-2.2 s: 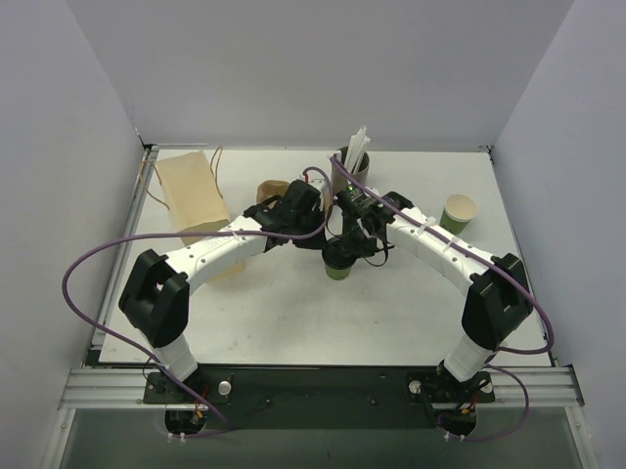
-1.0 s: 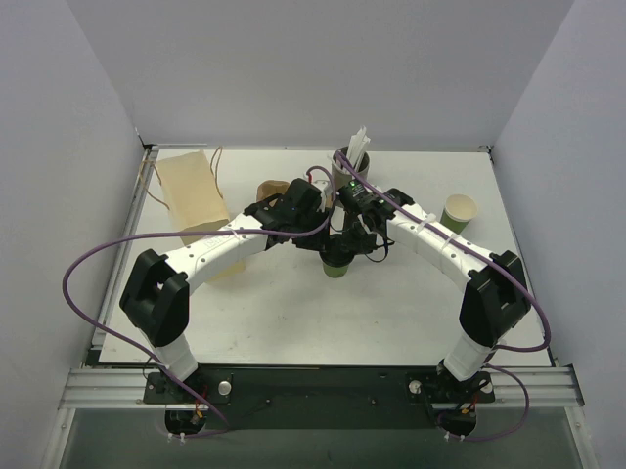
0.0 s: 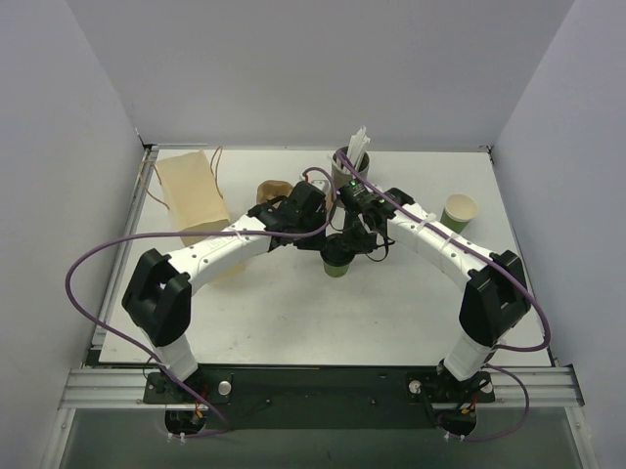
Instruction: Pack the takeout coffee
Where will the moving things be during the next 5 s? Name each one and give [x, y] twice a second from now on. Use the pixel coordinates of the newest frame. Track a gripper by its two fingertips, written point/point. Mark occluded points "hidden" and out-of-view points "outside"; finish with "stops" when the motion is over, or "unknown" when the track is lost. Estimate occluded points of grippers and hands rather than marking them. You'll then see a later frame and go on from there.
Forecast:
robot's left gripper: [321, 248]/[326, 248] [322, 249]/[326, 250] [323, 247]/[327, 247] [320, 240]/[325, 240] [322, 239]/[331, 241] [319, 243]/[333, 247] [317, 251]/[330, 252] [325, 261]/[334, 261] [326, 259]/[333, 259] [324, 252]/[331, 253] [323, 251]/[330, 252]
robot's right gripper: [345, 251]/[350, 252] [345, 251]/[350, 251] [345, 252]/[349, 253] [334, 257]/[339, 259] [330, 246]/[337, 249] [345, 231]/[355, 232] [342, 238]/[351, 237] [346, 245]/[352, 244] [348, 247]/[354, 247] [350, 251]/[355, 251] [348, 254]/[353, 255]

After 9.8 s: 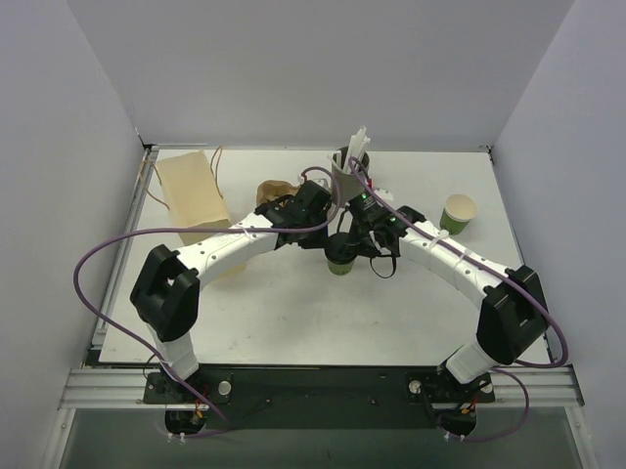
robot's right gripper: [348, 251]/[352, 252] [346, 250]/[350, 252] [347, 239]/[352, 241] [353, 239]/[358, 240] [362, 247]/[365, 249] [365, 244]/[367, 245] [359, 247]/[361, 248] [360, 243]/[361, 244] [361, 242]/[364, 243] [359, 244]/[361, 244] [366, 237]/[371, 240]

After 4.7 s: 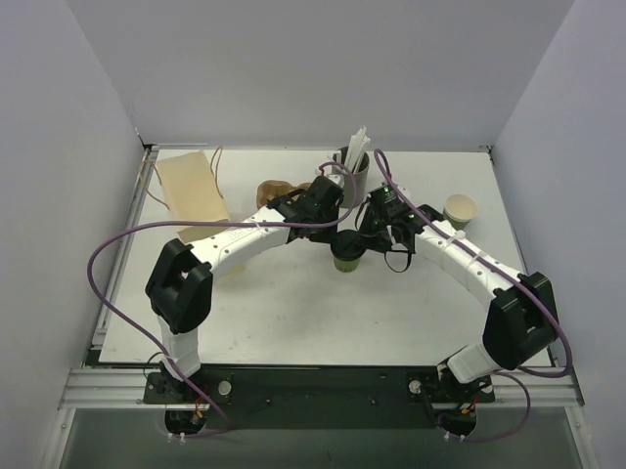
robot's right gripper: [356, 242]/[362, 244] [368, 244]/[372, 248] [361, 245]/[363, 248] [356, 239]/[356, 240] [359, 242]/[359, 242] [356, 240]/[356, 240] [354, 246]/[354, 246] [358, 275]/[362, 277] [368, 262]/[372, 265] [359, 252]/[362, 255] [359, 251]/[360, 252]

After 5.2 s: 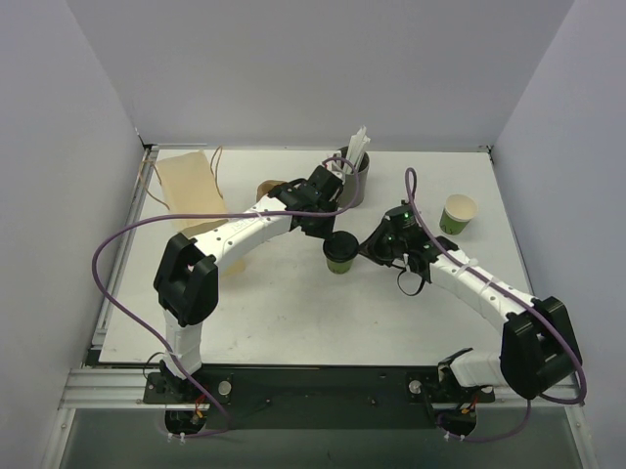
robot's left gripper: [325, 238]/[331, 239] [323, 237]/[329, 238] [322, 236]/[328, 238] [323, 239]/[333, 241] [310, 238]/[321, 239] [312, 256]/[322, 254] [310, 256]/[318, 254] [308, 255]/[315, 253] [311, 255]/[319, 253] [314, 257]/[320, 255] [317, 258]/[323, 257]
robot's right gripper: [357, 250]/[357, 251] [352, 251]/[352, 252] [352, 251]/[355, 253] [358, 257]/[361, 258] [356, 243]/[360, 245] [343, 241]/[347, 241] [344, 246]/[349, 247] [346, 248]/[350, 249] stops

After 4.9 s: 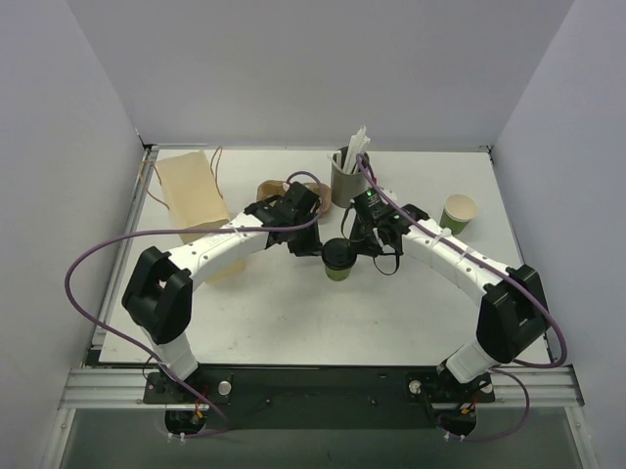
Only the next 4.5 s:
green coffee cup with black lid: [338, 259] [341, 258] [343, 258] stops
robot's left gripper: [316, 258]/[322, 257] [319, 257]/[325, 257] [324, 246]/[330, 246] [325, 243]/[333, 243] [317, 245]/[328, 245] [313, 250]/[324, 251] [318, 251]/[329, 251] [322, 246]/[334, 246] [338, 244]/[350, 245] [337, 243]/[349, 246]
robot's right gripper: [349, 250]/[354, 251] [351, 251]/[355, 252] [351, 258]/[356, 260] [352, 258]/[359, 262] [352, 255]/[360, 259] [357, 257]/[365, 261] [373, 247]/[381, 253] [373, 260]/[378, 264] [367, 260]/[372, 264] [365, 259]/[369, 263]

